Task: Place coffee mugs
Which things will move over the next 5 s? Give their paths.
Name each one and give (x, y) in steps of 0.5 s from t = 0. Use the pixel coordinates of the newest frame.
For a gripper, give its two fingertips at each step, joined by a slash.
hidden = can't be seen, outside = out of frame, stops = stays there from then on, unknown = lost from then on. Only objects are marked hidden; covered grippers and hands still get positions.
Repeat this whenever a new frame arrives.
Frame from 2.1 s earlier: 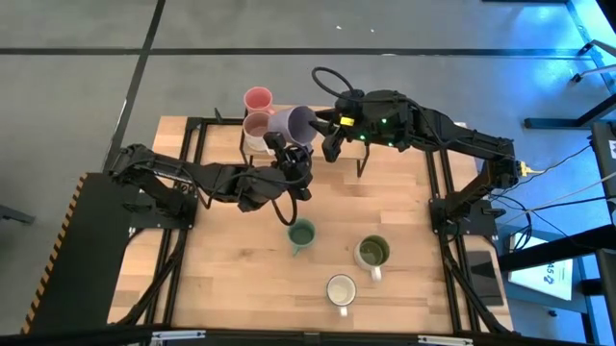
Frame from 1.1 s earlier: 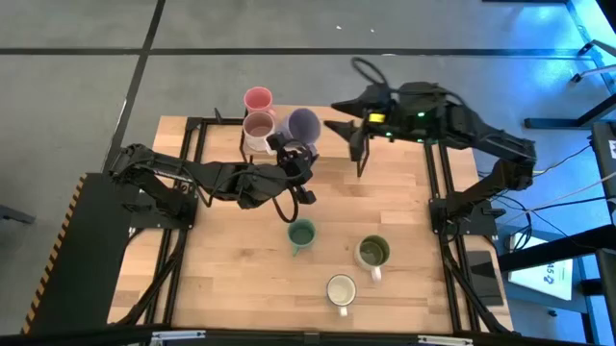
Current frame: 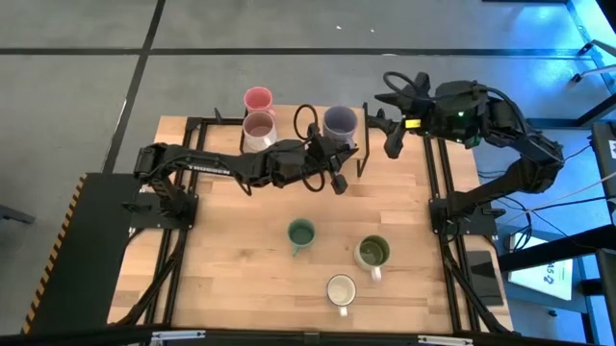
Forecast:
purple mug: (340, 127) (341, 118) (345, 116) (345, 110) (347, 116) (347, 120) stops
robot's left gripper: (357, 145)/(358, 146) (361, 135)/(362, 136) (362, 131)/(363, 132) (363, 122)/(364, 124) (365, 130)/(366, 131) (364, 132)/(365, 133) (360, 135)/(365, 141) (355, 136)/(360, 142) (355, 148)/(361, 154) (341, 151)/(347, 157) (301, 136)/(309, 143)
robot's right gripper: (366, 115)/(375, 98) (384, 108)/(393, 91) (387, 110)/(398, 93) (388, 111)/(399, 94) (390, 110)/(400, 93) (394, 111)/(404, 94) (394, 112)/(404, 95) (395, 114)/(404, 97) (387, 125)/(395, 108) (375, 140)/(377, 131) (360, 135)/(360, 134)

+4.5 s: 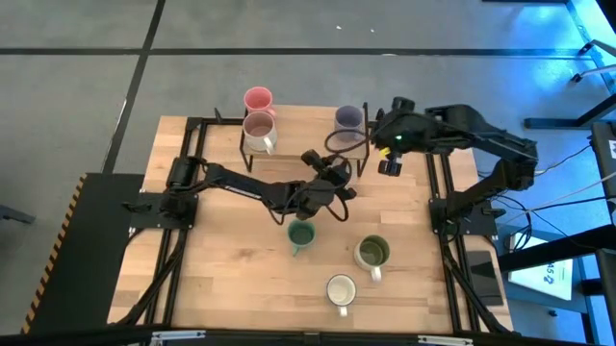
robot's left gripper: (341, 151)/(347, 157) (301, 136)/(309, 143) (267, 130)/(277, 136) (266, 132)/(276, 139) (266, 132)/(276, 138) (257, 131)/(268, 138) (243, 127)/(253, 135) (241, 138)/(249, 148) (238, 154)/(245, 164) (256, 173)/(260, 184) (285, 198)/(287, 209)
robot's right gripper: (375, 140)/(377, 131) (360, 135)/(360, 134) (351, 138)/(351, 138) (354, 131)/(354, 131) (362, 120)/(362, 120) (364, 117)/(364, 117) (351, 137)/(351, 137) (355, 141)/(355, 141) (347, 137)/(347, 137) (343, 136)/(343, 136) (403, 164)/(403, 164)

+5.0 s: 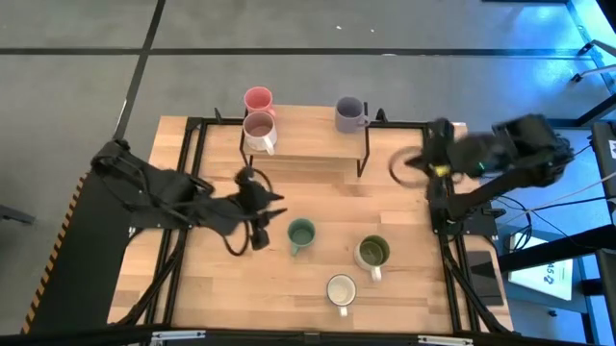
robot's left gripper: (285, 198)/(287, 209) (296, 240)/(296, 250) (299, 243)/(298, 252) (287, 245)/(290, 254) (294, 239)/(293, 248) (293, 242)/(290, 250) (293, 238)/(292, 239) (304, 233)/(304, 234) (321, 190)/(321, 191) (316, 140)/(316, 141) (295, 113)/(296, 114)
robot's right gripper: (403, 164)/(403, 164) (416, 226)/(415, 213) (414, 237)/(413, 221) (410, 233)/(409, 217) (410, 233)/(409, 217) (410, 233)/(409, 217) (410, 233)/(409, 217) (409, 232)/(409, 216) stops

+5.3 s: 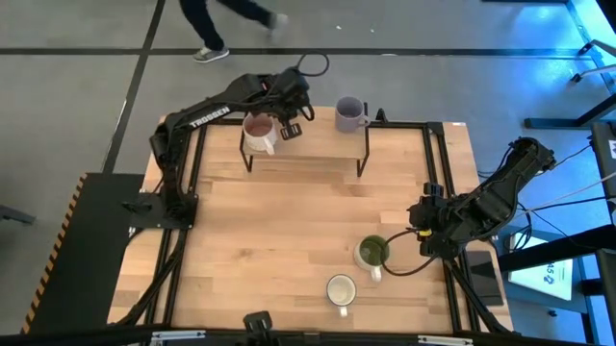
robot's left gripper: (293, 110)/(293, 110) (294, 116)/(295, 117) (293, 115)/(294, 118) (293, 113)/(294, 117) (292, 113)/(292, 117) (294, 107)/(294, 117) (296, 99)/(297, 110) (318, 151)/(317, 164) (326, 227)/(321, 239) (311, 245)/(308, 257) (324, 276)/(318, 288)
robot's right gripper: (407, 229)/(408, 213) (407, 229)/(408, 213) (407, 229)/(408, 213) (406, 229)/(408, 213) (406, 229)/(408, 213) (407, 231)/(409, 215) (407, 231)/(409, 215) (410, 236)/(410, 220) (401, 259)/(396, 243) (395, 271)/(385, 259) (400, 267)/(390, 255)

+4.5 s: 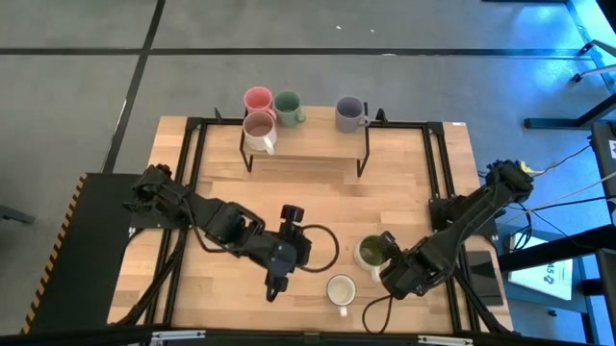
white mug with blue pattern: (341, 292) (341, 292) (341, 292) (343, 292) (344, 291) hidden hidden hidden hidden (294, 133) (294, 133)
robot's left gripper: (311, 245)/(308, 257) (324, 276)/(318, 288) (333, 302)/(325, 311) (336, 297)/(328, 306) (336, 292)/(330, 299) (332, 284)/(331, 286) (319, 219)/(319, 220) (300, 148)/(301, 149) (297, 137)/(297, 138) (297, 143)/(298, 144) (297, 142)/(298, 145)

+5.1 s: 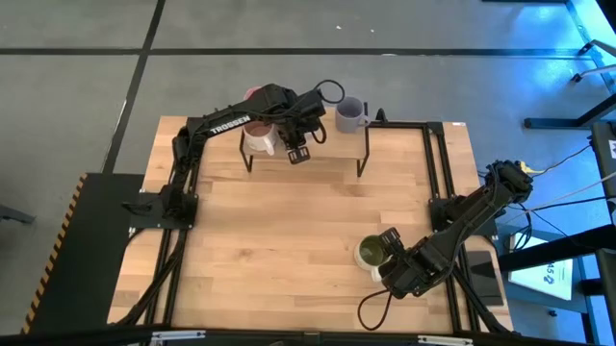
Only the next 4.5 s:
white mug with green interior: (372, 255) (372, 255) (372, 255) (372, 255) (372, 255) (358, 248) (332, 229) (320, 219) hidden hidden
robot's left gripper: (298, 142)/(299, 145) (295, 138)/(297, 143) (292, 131)/(294, 140) (306, 138)/(308, 149) (341, 210)/(339, 224) (341, 217)/(340, 231) (335, 214)/(334, 228) (319, 215)/(318, 228) (325, 222)/(322, 234) (323, 224)/(319, 234)
robot's right gripper: (397, 269)/(388, 256) (397, 269)/(389, 256) (397, 269)/(389, 256) (400, 268)/(392, 254) (408, 278)/(405, 262) (382, 274)/(380, 261) (341, 239)/(339, 229) (362, 247)/(359, 238) (409, 274)/(406, 263) (416, 283)/(415, 271)

